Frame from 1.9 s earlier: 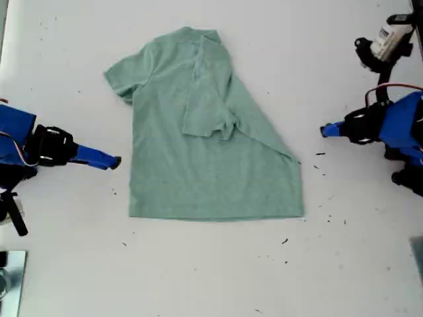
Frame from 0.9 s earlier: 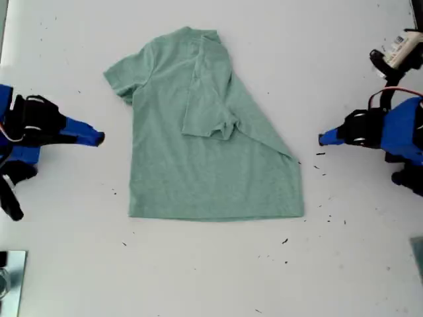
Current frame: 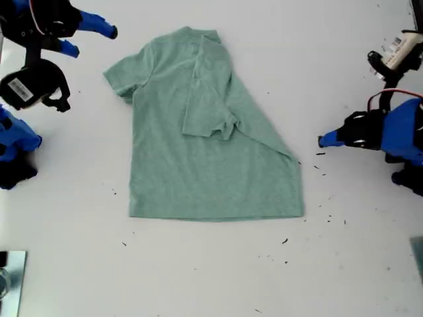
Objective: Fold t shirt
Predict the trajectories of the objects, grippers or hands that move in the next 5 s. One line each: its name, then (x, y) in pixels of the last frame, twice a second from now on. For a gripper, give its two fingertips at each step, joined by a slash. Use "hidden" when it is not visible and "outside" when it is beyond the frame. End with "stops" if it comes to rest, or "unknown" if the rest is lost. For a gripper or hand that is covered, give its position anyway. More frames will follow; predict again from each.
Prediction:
green t-shirt: (201, 137) (201, 137) (195, 136) (201, 139) (205, 141) (206, 142) (206, 142) (206, 142) (206, 142) (208, 142) (211, 141)
robot's left gripper: (88, 47)/(114, 37) (111, 82)/(134, 76) (116, 82)/(117, 82) (151, 55)/(152, 55) (212, 102)/(214, 102) (182, 77)/(192, 78) (117, 135)/(117, 135) stops
robot's right gripper: (325, 143)/(323, 142) (325, 143)/(323, 142) (325, 143)/(323, 142) (325, 143)/(323, 143) (325, 143)/(323, 143) (325, 143)/(323, 142) (325, 143)/(323, 143) (326, 132)/(317, 133) (314, 150)/(283, 163) (301, 169)/(282, 179) (299, 171)/(297, 172)

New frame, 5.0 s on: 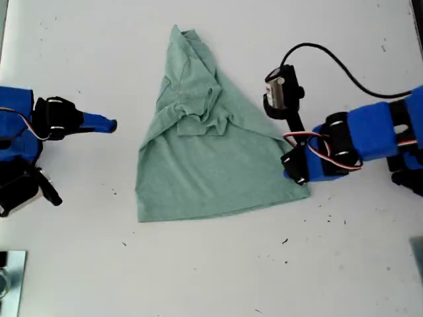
green t-shirt: (211, 141) (216, 146) (208, 146) (207, 146) (207, 146) (207, 146) (207, 146) (207, 146) (202, 148) (195, 150) (197, 149)
robot's left gripper: (116, 133)/(116, 133) (116, 133)/(116, 133) (116, 133)/(116, 133) (116, 133)/(116, 133) (116, 133)/(116, 133) (116, 137)/(116, 137) (99, 171)/(100, 170) (128, 196)/(152, 198) (144, 204)/(153, 205) (127, 196)/(127, 196) (176, 204)/(176, 204)
robot's right gripper: (299, 171)/(297, 172) (287, 171)/(286, 171) (246, 190)/(245, 191) (248, 188)/(227, 203) (315, 142)/(313, 143) (328, 140)/(326, 141) stops

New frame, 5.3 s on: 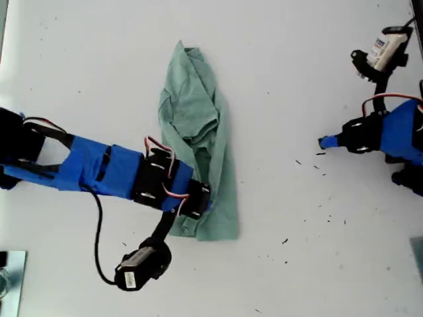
green t-shirt: (199, 148) (199, 148) (199, 149) (199, 149) (199, 149) (199, 149) (199, 152) (201, 175) (198, 194) (194, 144) (190, 111)
robot's left gripper: (207, 209)/(208, 210) (184, 186)/(197, 191) (114, 158)/(116, 157) (109, 162)/(109, 162) (149, 198)/(171, 203) (169, 217)/(192, 226) (184, 212)/(194, 216) (187, 241)/(187, 241) (188, 263)/(188, 263) (189, 162)/(190, 162) (183, 85)/(204, 85)
robot's right gripper: (325, 142)/(323, 143) (325, 142)/(323, 143) (325, 142)/(323, 143) (325, 145)/(323, 145) (274, 170)/(247, 184) (250, 190)/(223, 206) (237, 210)/(221, 221) (247, 220)/(244, 222) (243, 234)/(241, 237) (214, 123)/(212, 124) (210, 61)/(180, 78)

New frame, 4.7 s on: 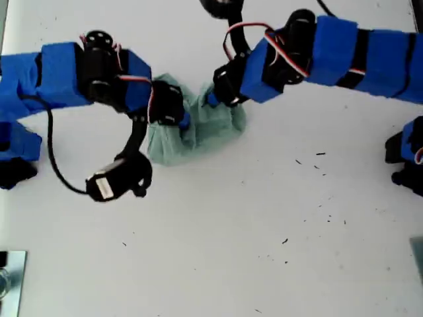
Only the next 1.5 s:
green t-shirt: (193, 122) (188, 106) (184, 90) (180, 75)
robot's left gripper: (190, 124)/(190, 124) (160, 47)/(183, 40) (118, 25)/(139, 13) (115, 102)/(116, 101)
robot's right gripper: (213, 95)/(210, 97) (215, 21)/(186, 31) (222, 14)/(202, 20) (287, 64)/(278, 66)

